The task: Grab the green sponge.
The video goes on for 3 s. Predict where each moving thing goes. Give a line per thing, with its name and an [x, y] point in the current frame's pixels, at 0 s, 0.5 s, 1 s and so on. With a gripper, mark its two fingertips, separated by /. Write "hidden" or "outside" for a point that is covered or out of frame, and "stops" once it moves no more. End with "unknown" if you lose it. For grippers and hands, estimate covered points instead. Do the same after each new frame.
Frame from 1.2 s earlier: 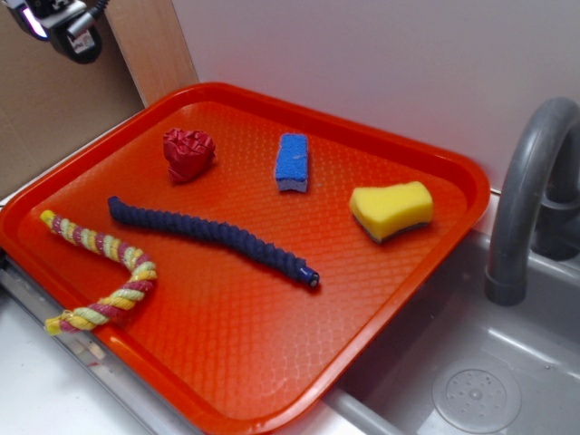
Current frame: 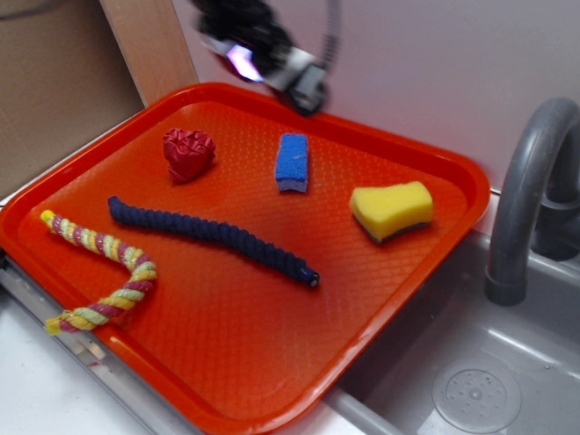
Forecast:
yellow sponge with green scouring side: [391, 211] [391, 211] [391, 214] [387, 217] [374, 195] [342, 128] [308, 70]
robot's right gripper: [252, 67]/[297, 90] [349, 133]/[399, 166] [382, 177]/[426, 218] [389, 191]/[414, 218] [381, 192]/[399, 210] [348, 94]/[365, 105] [262, 17]/[279, 24]

